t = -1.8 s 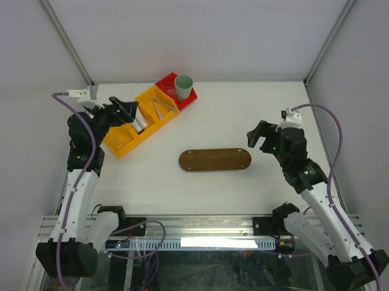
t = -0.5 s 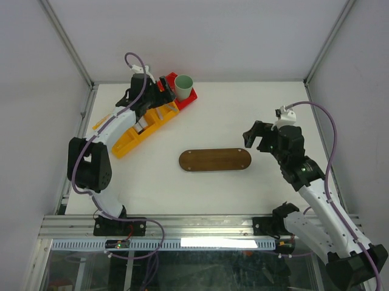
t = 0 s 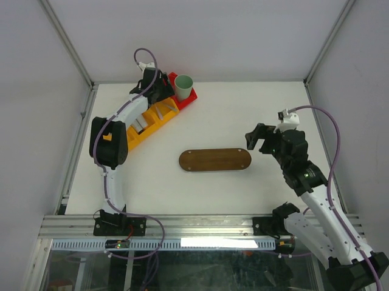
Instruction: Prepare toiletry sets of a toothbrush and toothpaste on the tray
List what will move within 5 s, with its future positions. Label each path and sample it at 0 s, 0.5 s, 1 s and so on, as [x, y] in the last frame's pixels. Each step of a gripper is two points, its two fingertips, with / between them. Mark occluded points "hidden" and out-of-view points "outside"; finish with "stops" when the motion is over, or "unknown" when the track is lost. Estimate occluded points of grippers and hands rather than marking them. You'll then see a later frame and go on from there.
pale green cup: [184, 87] [184, 87] [183, 91] [181, 99] [181, 99] [181, 99] [181, 99] [182, 98] [185, 92] [199, 102] [221, 124]
robot's left gripper: [163, 97]/[174, 92] [167, 96]/[176, 92] [167, 98]/[173, 95] [163, 112]/[171, 109] [157, 104]/[169, 99] [168, 91]/[179, 88] [170, 94]/[177, 93] [173, 95]/[174, 95] [174, 91]/[174, 91] [196, 101]/[197, 101] [230, 134]/[230, 135]
robot's right gripper: [247, 134]/[268, 135] [247, 135]/[268, 136] [247, 135]/[268, 136] [247, 135]/[268, 136] [247, 135]/[268, 136] [247, 134]/[268, 136] [247, 135]/[268, 137] [247, 135]/[268, 137] [247, 135]/[268, 136] [254, 130]/[276, 132] [281, 130]/[307, 135]

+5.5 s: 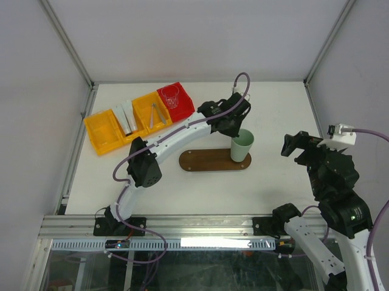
robot's left gripper: [234, 135]/[235, 135] [237, 134]/[237, 134] [237, 137]/[238, 138] [233, 141]/[237, 143] [231, 136]/[242, 139] [215, 127]/[237, 134] [130, 133]/[152, 127] [97, 137]/[116, 126] [91, 122]/[99, 117] [87, 126]/[94, 122] [93, 128]/[94, 127]
robot's right gripper: [288, 135]/[314, 140] [288, 135]/[315, 141] [288, 135]/[315, 141] [288, 135]/[314, 141] [287, 135]/[314, 141] [286, 136]/[312, 141] [276, 138]/[302, 140] [271, 138]/[296, 139] stops

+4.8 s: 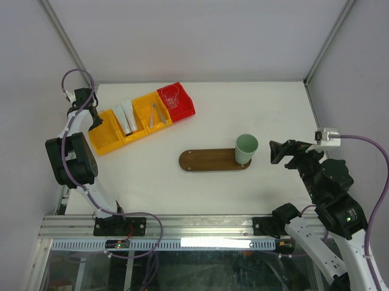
clear textured toothbrush holder: [102, 128] [103, 127] [95, 114] [144, 122] [185, 132] hidden hidden [215, 120] [219, 123] [216, 122] [215, 122]
robot's left gripper: [92, 128]/[95, 126] [93, 126]/[93, 126] [87, 115]/[87, 115] [140, 117]/[140, 117] [181, 133]/[181, 133] [181, 132]/[181, 132] [174, 131]/[195, 132] [172, 120]/[192, 122] [186, 129]/[196, 130] [191, 129]/[200, 130] [194, 128]/[200, 128]
robot's right gripper: [271, 141]/[296, 141] [271, 141]/[296, 141] [268, 139]/[293, 140] [242, 129]/[263, 127] [202, 126]/[218, 127] [197, 131]/[206, 131] [206, 129]/[206, 129] [225, 122]/[225, 122] [222, 125]/[222, 125] [220, 124]/[220, 124] [218, 124]/[218, 124]

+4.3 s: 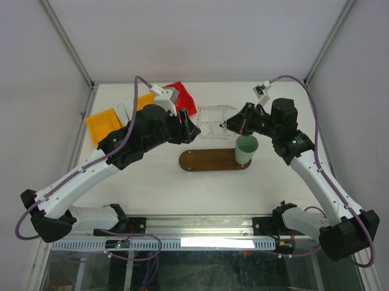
clear textured toothbrush holder: [217, 122] [215, 122] [213, 122] [212, 122] [207, 123] [195, 127] [201, 142] [213, 149] [216, 152] stops
robot's left gripper: [190, 130]/[200, 131] [193, 128]/[202, 129] [195, 127]/[200, 128] [194, 127]/[198, 128] [193, 127]/[195, 128] [179, 132]/[181, 131] [189, 144]/[191, 144] [203, 149]/[205, 149] [207, 155]/[209, 155] stops
robot's right gripper: [221, 124]/[221, 124] [219, 124]/[219, 124] [217, 125]/[217, 125] [215, 125]/[215, 125] [212, 124]/[215, 125] [221, 116]/[234, 120] [261, 112]/[285, 116] [276, 116]/[302, 121] [274, 118]/[300, 122] [273, 119]/[298, 123] [271, 121]/[296, 124]

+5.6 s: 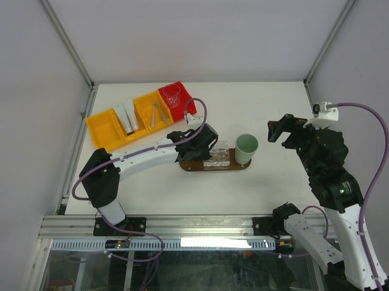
clear cup: [172, 96] [172, 96] [172, 96] [172, 96] [172, 96] [172, 96] [172, 96] [172, 95] [173, 95] [168, 85] [156, 94]
robot's left gripper: [205, 157]/[207, 157] [204, 157]/[208, 156] [203, 155]/[209, 154] [198, 154]/[211, 153] [168, 127]/[189, 122] [153, 91]/[167, 86] [160, 82]/[170, 80] [163, 90]/[169, 89] [166, 91]/[166, 91] [162, 78]/[162, 78] [142, 88]/[142, 88]
robot's right gripper: [270, 121]/[295, 124] [270, 121]/[295, 124] [270, 122]/[294, 125] [270, 122]/[295, 125] [267, 123]/[292, 126] [264, 123]/[288, 125] [262, 124]/[286, 126] [260, 125]/[284, 126] [260, 125]/[284, 126] [261, 125]/[285, 126] [264, 126]/[288, 127]

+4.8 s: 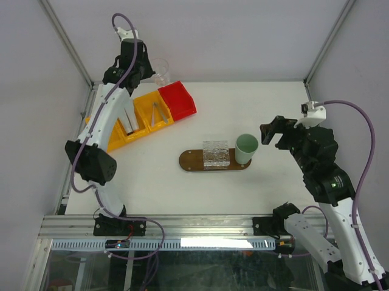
clear cup: [160, 72] [154, 123] [166, 149] [180, 160] [185, 159] [188, 154] stops
robot's left gripper: [149, 70]/[150, 70] [139, 122]/[140, 122] [155, 146]/[155, 146] [170, 156]/[171, 156] [174, 154]/[175, 154] [177, 147]/[178, 147] [178, 147]/[179, 147] [179, 148]/[179, 148] [175, 149]/[179, 149] [177, 149]/[181, 149] [178, 149]/[183, 149]

